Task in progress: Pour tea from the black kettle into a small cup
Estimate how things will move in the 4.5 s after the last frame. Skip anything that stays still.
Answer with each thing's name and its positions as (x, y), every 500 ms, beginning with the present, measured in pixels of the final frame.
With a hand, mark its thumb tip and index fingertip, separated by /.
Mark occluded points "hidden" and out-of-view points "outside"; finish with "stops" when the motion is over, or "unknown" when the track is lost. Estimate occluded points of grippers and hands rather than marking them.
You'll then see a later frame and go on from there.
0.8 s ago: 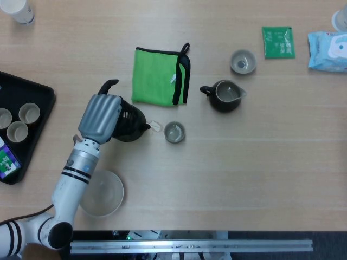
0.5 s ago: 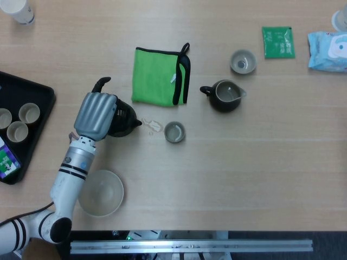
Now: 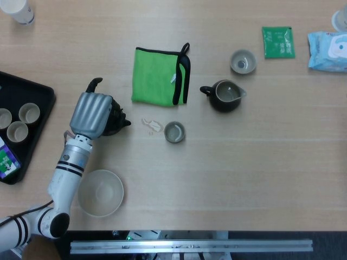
five-fingered robot hand: (123, 109)/(113, 108) (121, 110)/(112, 109) (119, 111)/(111, 110) (121, 112)/(112, 111) (125, 111)/(114, 110) (126, 108)/(115, 106) (124, 107)/(116, 105) (121, 109)/(111, 75) (81, 126)/(76, 78) (50, 137)/(34, 97)

